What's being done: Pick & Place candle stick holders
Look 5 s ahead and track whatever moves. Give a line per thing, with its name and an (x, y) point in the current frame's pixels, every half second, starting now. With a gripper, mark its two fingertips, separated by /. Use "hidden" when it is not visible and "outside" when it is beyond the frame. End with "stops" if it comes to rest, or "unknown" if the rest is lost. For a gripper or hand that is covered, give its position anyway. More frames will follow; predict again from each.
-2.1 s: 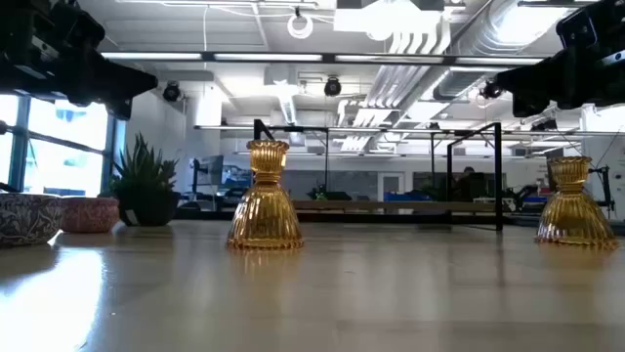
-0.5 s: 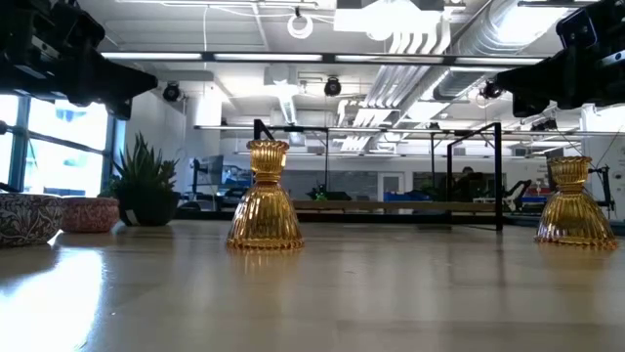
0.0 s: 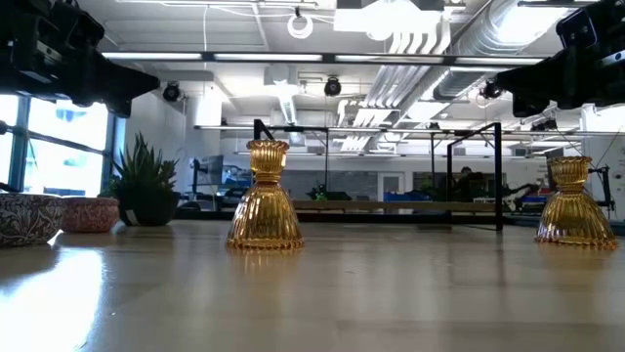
robot's left gripper: (160, 93)/(160, 92) (164, 93)/(164, 93) (171, 113)/(165, 100) (171, 56)/(154, 28) (134, 34)/(133, 10) (99, 77)/(64, 51) (128, 112)/(85, 96) (134, 137)/(101, 133) (115, 137)/(63, 113) (116, 158)/(67, 151) (125, 161)/(86, 152)

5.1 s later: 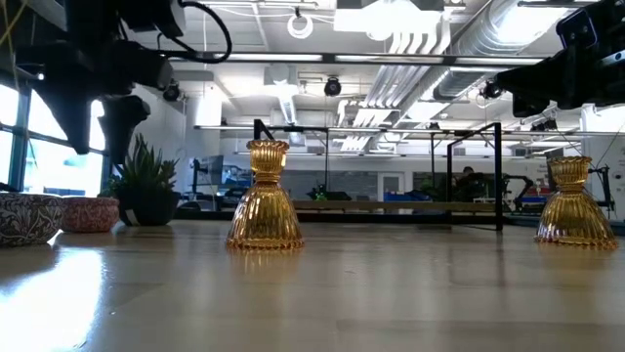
pink patterned candle tin: (89, 214) (89, 214) (89, 214) (89, 214) (99, 211) (115, 205) (142, 190) (211, 140) (280, 90) (300, 105) (307, 135)
robot's left gripper: (119, 161)/(86, 152) (75, 186)/(83, 181) (90, 188)/(105, 183) (88, 211)/(98, 216) (90, 222)/(90, 230) (98, 225)/(98, 227) (155, 216)/(150, 197) (244, 151)/(235, 108) (304, 94)/(304, 66) (320, 131)/(326, 115) (310, 154)/(316, 144)

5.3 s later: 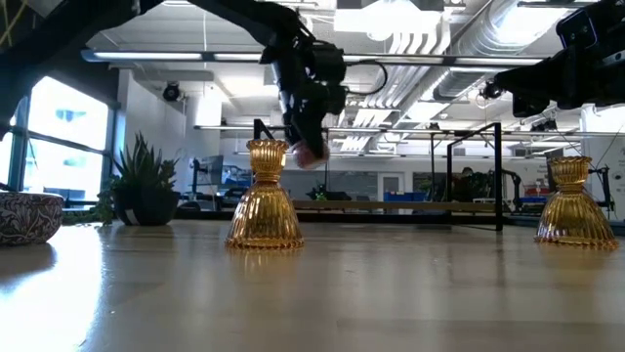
pink patterned candle tin: (311, 154) (307, 164) (303, 175) (300, 181) (300, 183) stops
robot's left gripper: (312, 166)/(318, 156) (306, 187)/(311, 181) (298, 191)/(304, 187) (300, 193)/(306, 188) (300, 193)/(307, 188) (296, 193)/(308, 189) (298, 189)/(308, 190) (319, 152)/(326, 150) (301, 79)/(299, 60) outside (241, 15)/(243, 14)

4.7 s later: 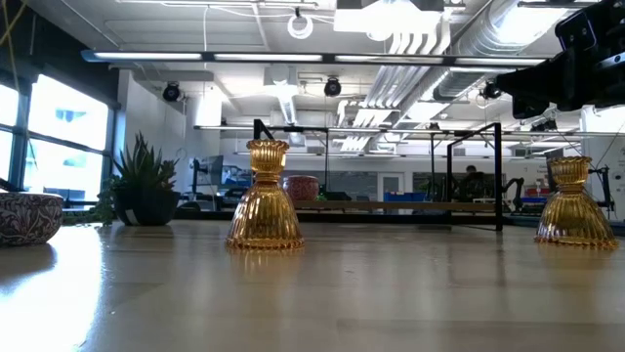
robot's left gripper: outside (237, 25)/(255, 36) (179, 1)/outside (139, 45)/(124, 5) (176, 134)/(155, 116) (244, 162)/(239, 146) (247, 184)/(237, 169) (265, 213)/(258, 214) (305, 236)/(302, 237) stops

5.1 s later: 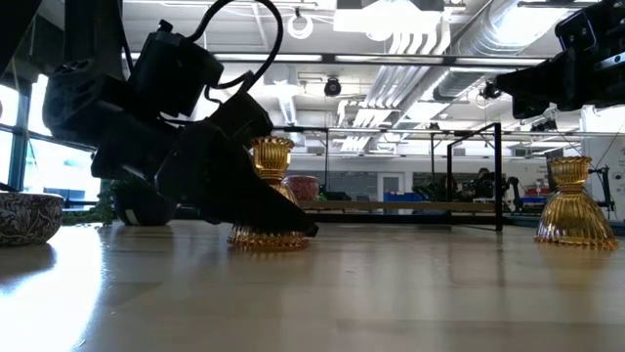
amber glass candlestick holder: (270, 194) (268, 193) (267, 192) (267, 192) (270, 184) (274, 172) (320, 153) (337, 140) (351, 128) (352, 122) (352, 119)
robot's left gripper: (309, 236)/(302, 230) (311, 233)/(298, 228) (311, 231)/(297, 227) (311, 231)/(297, 227) (312, 230)/(298, 226) (323, 206)/(310, 197) (367, 185)/(360, 175) (399, 165)/(389, 153) (401, 157)/(392, 147) (404, 147)/(396, 135) (405, 144)/(397, 131)
robot's right gripper: (495, 81)/(495, 81) (495, 76)/(495, 76) (507, 20)/(507, 20) (508, 31)/(508, 31) (510, 31)/(505, 36) (504, 23)/(473, 55) (438, 38)/(419, 64) (382, 59)/(367, 83) (348, 69)/(340, 90) (335, 71)/(328, 90) (331, 83)/(328, 93)

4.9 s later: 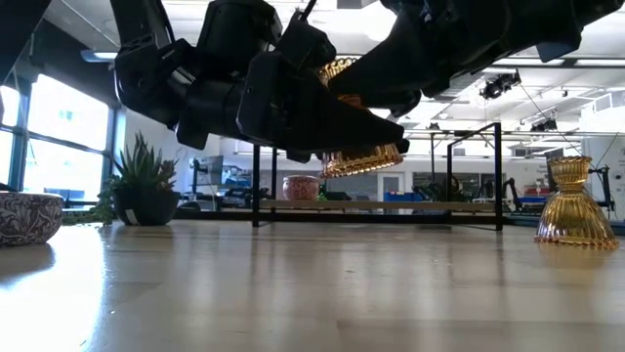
amber glass candlestick holder: (352, 119) (353, 119) (355, 123) (385, 121) (411, 74) (437, 27) (417, 77) (393, 131) (386, 163) (388, 177) (391, 181)
robot's left gripper: (405, 143)/(396, 130) (404, 146)/(399, 132) (403, 152)/(403, 130) (395, 165)/(400, 150) (372, 174)/(375, 161) (344, 151)/(329, 132) (320, 49)/outside outside outside outside outside
robot's right gripper: (331, 83)/(328, 93) (332, 84)/(329, 93) (333, 87)/(330, 96) (367, 84)/(362, 92) (420, 63)/(417, 68) (424, 3)/(428, 9) (403, 62)/(409, 66) (379, 121)/(386, 123) (371, 147)/(379, 149) (376, 161)/(385, 162) (377, 166)/(386, 167)

